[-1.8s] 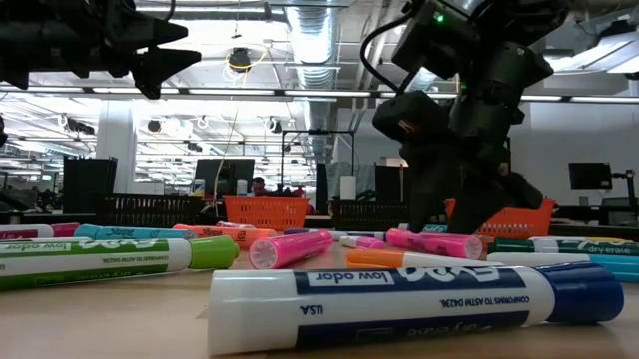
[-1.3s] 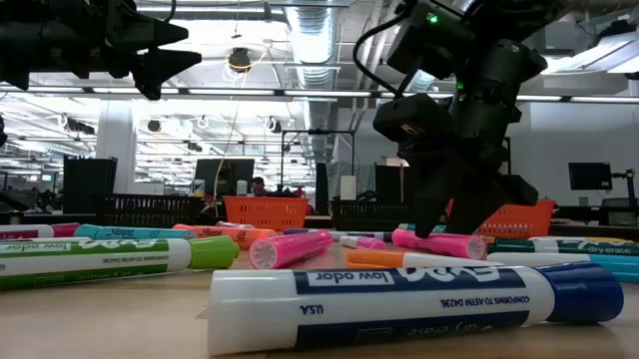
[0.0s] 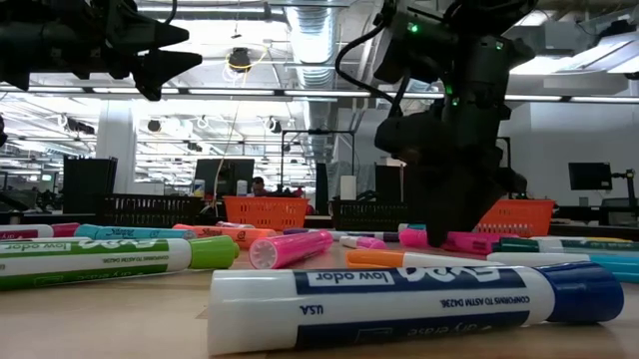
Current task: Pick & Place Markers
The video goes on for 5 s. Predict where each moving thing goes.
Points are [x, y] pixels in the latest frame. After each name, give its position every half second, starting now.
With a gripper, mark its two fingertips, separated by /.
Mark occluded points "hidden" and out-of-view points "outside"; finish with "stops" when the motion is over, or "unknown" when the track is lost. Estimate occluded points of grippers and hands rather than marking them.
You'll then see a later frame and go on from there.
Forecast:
pink highlighter: [458, 241] [452, 241] [393, 186] [442, 135] [442, 29] [433, 4] [459, 119] [485, 174] hidden hidden hidden
robot's right gripper: [442, 254]/[454, 256] [431, 243]/[437, 245] [380, 187]/[387, 191] [443, 139]/[446, 141] [439, 31]/[437, 41] outside [455, 131]/[457, 130] [480, 190]/[482, 190] [487, 212]/[489, 211] [483, 212]/[486, 211] [471, 192]/[477, 190]

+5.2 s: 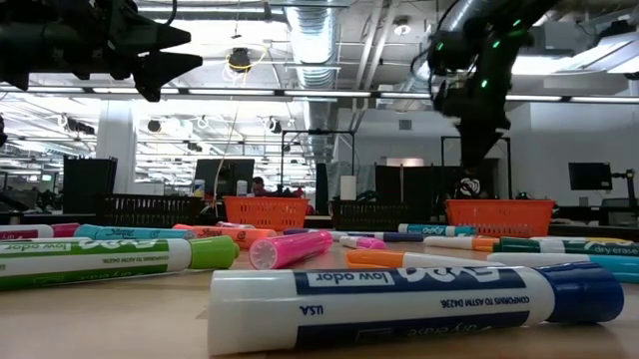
robot's left gripper: [202, 60]/[192, 39] [202, 60]/[192, 39] [215, 67]/[203, 40] [243, 65]/[230, 34] [262, 87]/[260, 56] [272, 80]/[276, 41] [319, 107]/[335, 67] [302, 137]/[328, 103] [245, 147]/[285, 120] [136, 147]/[198, 135] [101, 193]/[167, 188]
robot's right gripper: [466, 165]/[471, 166] [476, 119]/[480, 127] [475, 82]/[477, 94] [482, 74]/[482, 89] [482, 74]/[482, 89] [482, 74]/[482, 89] [482, 74]/[482, 89] [483, 75]/[483, 90] [483, 75]/[483, 90] [486, 85]/[486, 98] [487, 85]/[486, 98]

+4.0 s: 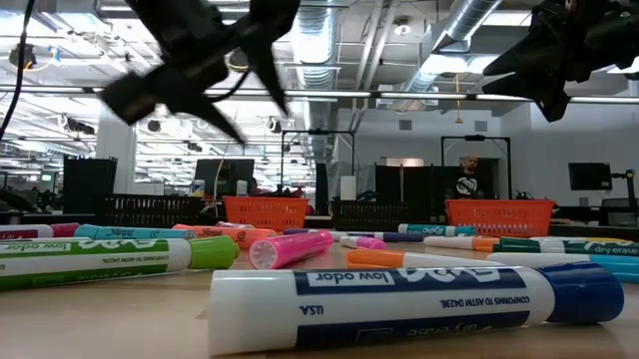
light blue highlighter: [135, 236] [135, 236] [135, 236] [135, 236] [135, 236] [141, 236] [148, 236] [156, 236] [171, 236] [172, 237] [163, 237]
robot's left gripper: [245, 147]/[285, 120] [136, 147]/[198, 135] [101, 193]/[167, 188] [115, 210]/[177, 206] [104, 213]/[167, 210] [97, 228]/[159, 224] [108, 238]/[166, 231] [118, 235]/[171, 231] [139, 236]/[192, 229] [145, 237]/[199, 228] [141, 258]/[196, 250]

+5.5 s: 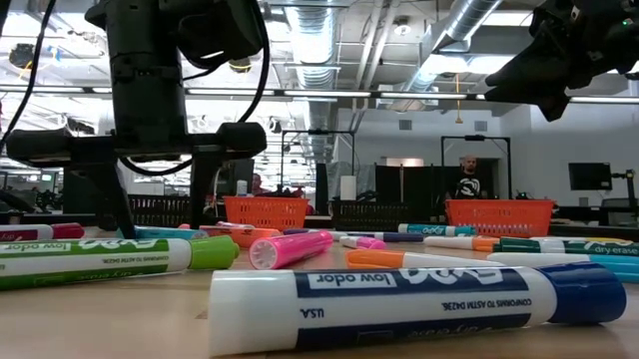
light blue highlighter: [163, 237] [163, 237] [153, 237] [145, 237] [144, 227] [166, 177] [239, 108] [317, 72] [339, 53] [360, 50] [367, 54]
robot's left gripper: [142, 258]/[196, 249] [132, 260]/[188, 252] [129, 259]/[171, 255] [135, 257]/[154, 256] [139, 249]/[157, 247] [162, 182]/[176, 179] [255, 117]/[265, 110] [322, 72]/[328, 64] [337, 50]/[343, 41] [367, 55]/[372, 45] [368, 53]/[373, 42]
robot's right gripper: [486, 85]/[485, 97] [486, 85]/[485, 97] [486, 85]/[485, 97] [486, 85]/[485, 97] [487, 85]/[485, 97] [487, 85]/[485, 97] [485, 79]/[484, 92] [486, 74]/[484, 87] [464, 59]/[459, 76] [423, 49]/[416, 86] [384, 50]/[379, 86]

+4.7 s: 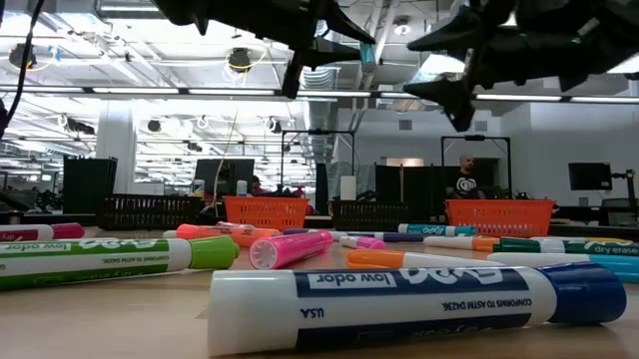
light blue highlighter: [367, 53] [367, 55] [367, 58] [367, 58] [367, 58] [366, 60] [365, 63] [365, 66] [369, 77] [391, 94] [442, 69]
robot's left gripper: [368, 53]/[373, 42] [368, 53]/[373, 43] [368, 54]/[372, 44] [367, 54]/[372, 44] [367, 54]/[372, 44] [367, 57]/[372, 46] [367, 57]/[371, 47] [366, 59]/[372, 46] [362, 66]/[377, 34] [359, 77]/[377, 43] [352, 89]/[372, 59]
robot's right gripper: [405, 52]/[400, 88] [382, 43]/[375, 80] [376, 40]/[371, 76] [374, 41]/[369, 76] [353, 39]/[348, 75] [357, 44]/[353, 79] [356, 56]/[354, 66] [357, 62]/[356, 68] [359, 74]/[358, 80] [382, 105]/[382, 111] [438, 74]/[437, 79]

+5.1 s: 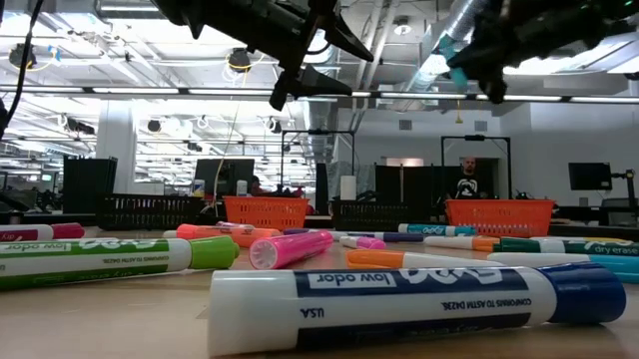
light blue highlighter: [453, 62] [479, 86] [494, 128] [493, 149] [496, 184] [493, 195] [489, 198] hidden hidden hidden hidden
robot's left gripper: [352, 89]/[372, 59] [352, 89]/[372, 58] [352, 89]/[372, 59] [352, 90]/[371, 60] [352, 90]/[371, 60] [352, 90]/[371, 61] [352, 90]/[371, 61] [353, 88]/[373, 57] [353, 88]/[373, 57] [357, 80]/[376, 47] [360, 74]/[379, 38]
robot's right gripper: [448, 67]/[447, 73] [479, 114]/[480, 117] [494, 147]/[495, 147] [498, 155]/[498, 155] [501, 196]/[501, 195] [502, 207]/[502, 206] [500, 207]/[500, 206] [501, 203]/[501, 200] [485, 143]/[485, 148] [495, 77]/[484, 91] [516, 30]/[505, 48]

